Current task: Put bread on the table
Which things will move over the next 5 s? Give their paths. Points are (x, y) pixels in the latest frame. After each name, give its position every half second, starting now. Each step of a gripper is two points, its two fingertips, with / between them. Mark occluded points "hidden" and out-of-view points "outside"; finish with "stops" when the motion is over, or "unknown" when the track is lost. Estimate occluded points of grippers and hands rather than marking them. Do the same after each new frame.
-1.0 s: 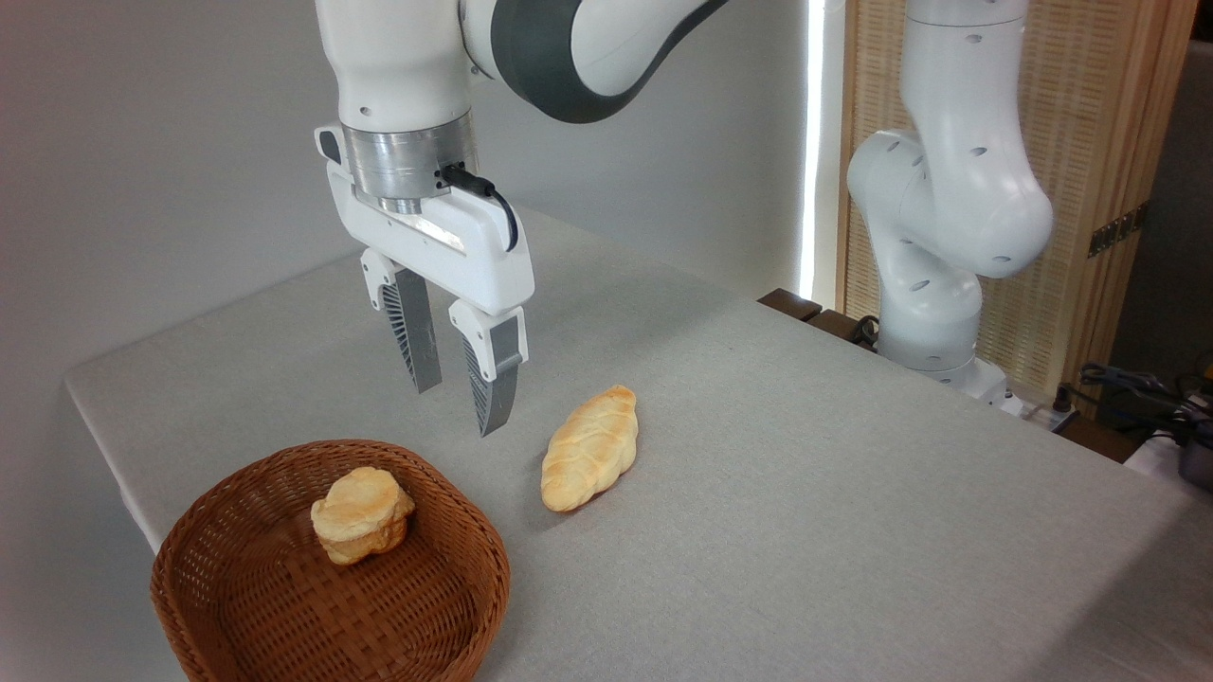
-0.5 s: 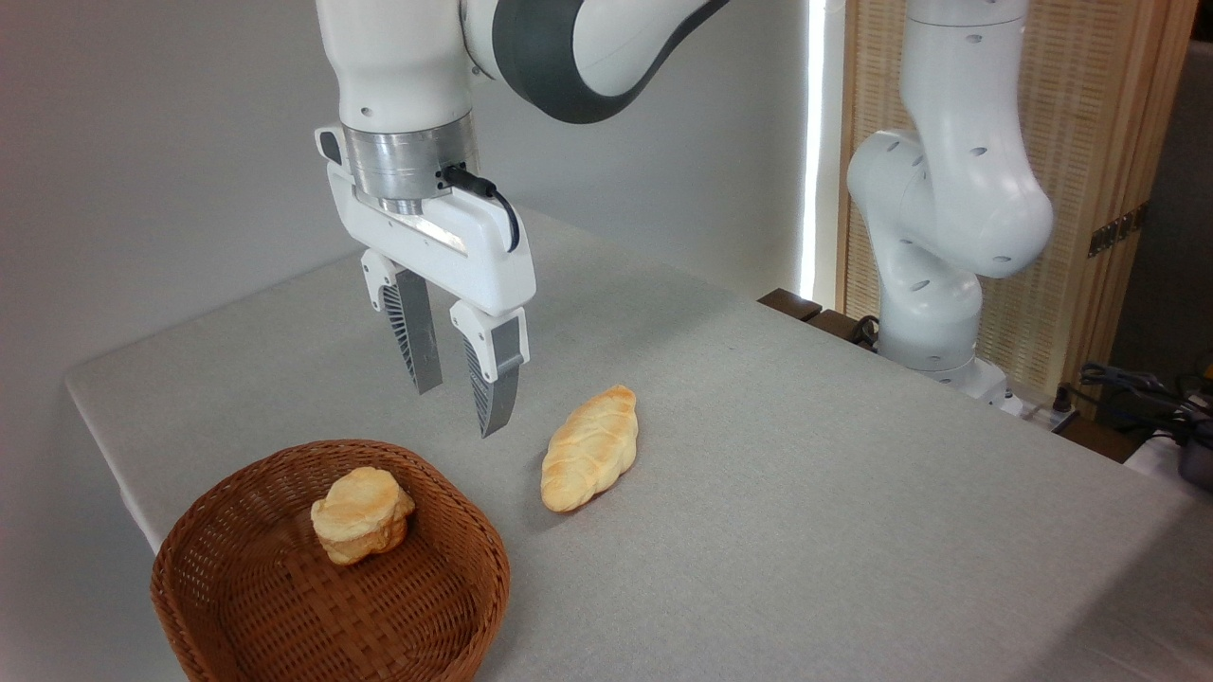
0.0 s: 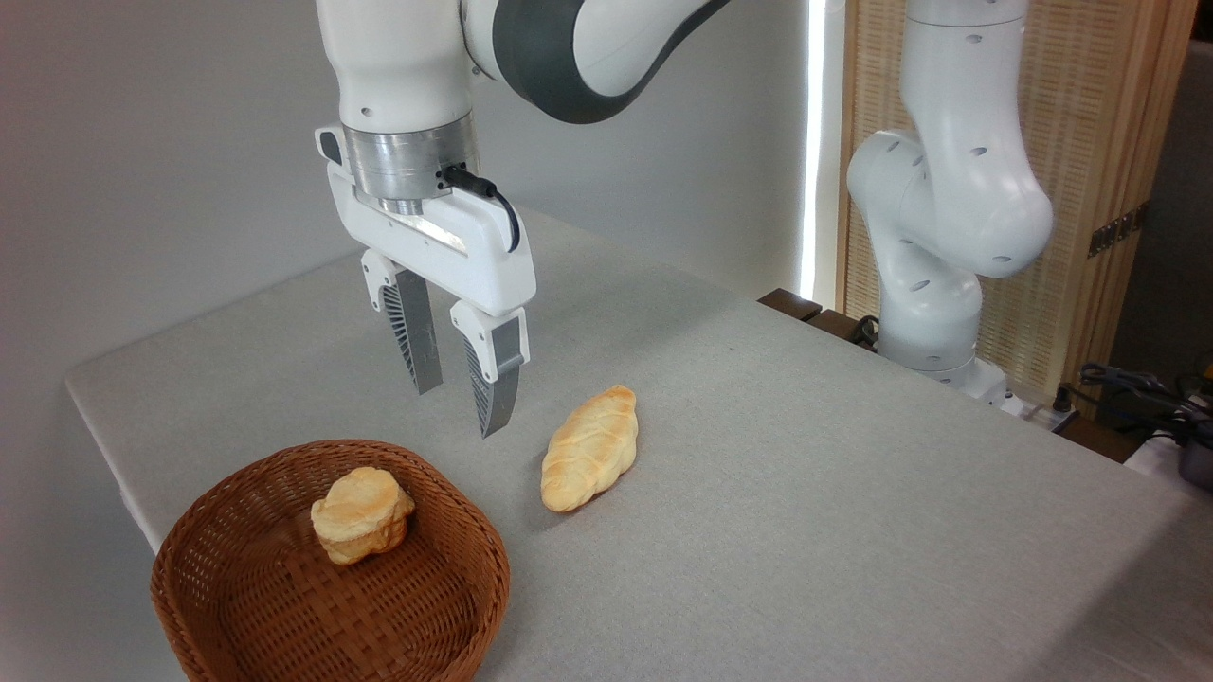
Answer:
robot gripper: (430, 388)/(493, 432) (434, 392)/(498, 438) (431, 391)/(495, 436) (428, 390)/(493, 434) (428, 390)/(493, 434) (423, 390)/(489, 434) (396, 388)/(468, 434) (345, 438)/(409, 489) (333, 479)/(388, 526) stops

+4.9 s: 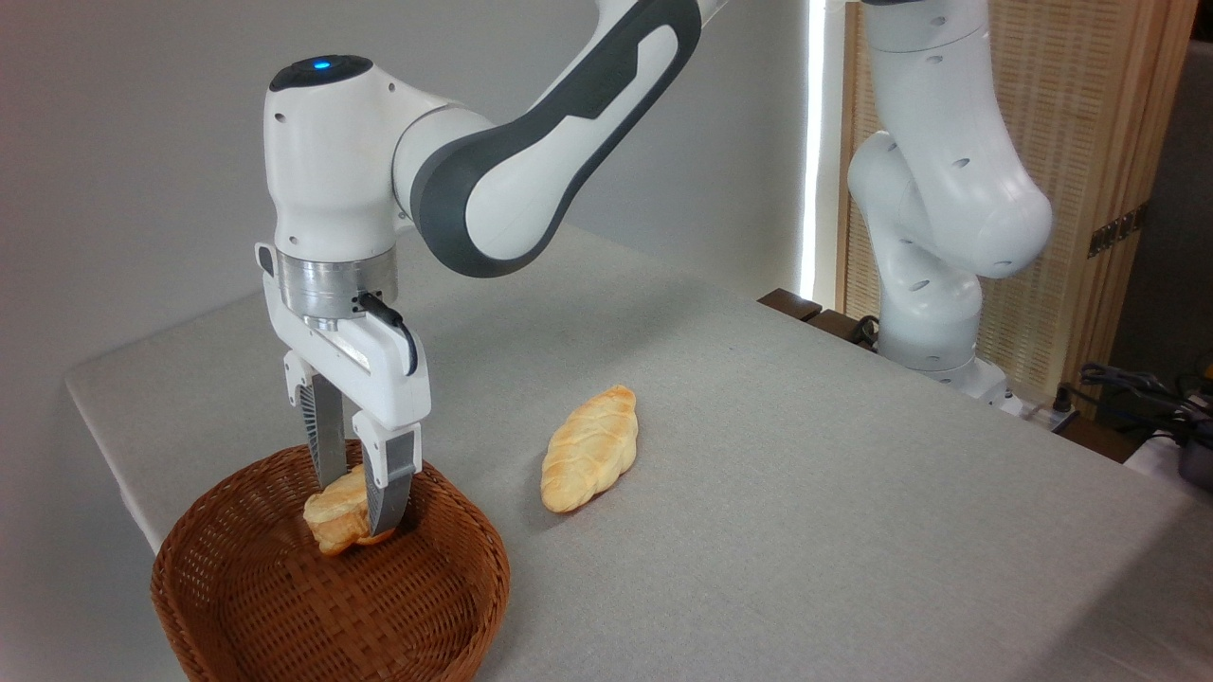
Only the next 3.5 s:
small round bread bun: (354, 510) (354, 514) (350, 516) (353, 504) (410, 457) (488, 421) (509, 424) (512, 431)
robot gripper: (334, 483)/(383, 530) (339, 490)/(379, 526) (337, 493)/(372, 524) (340, 479)/(376, 509) (397, 431)/(434, 461) (472, 399)/(508, 425) (483, 400)/(522, 430) (453, 392)/(505, 429)

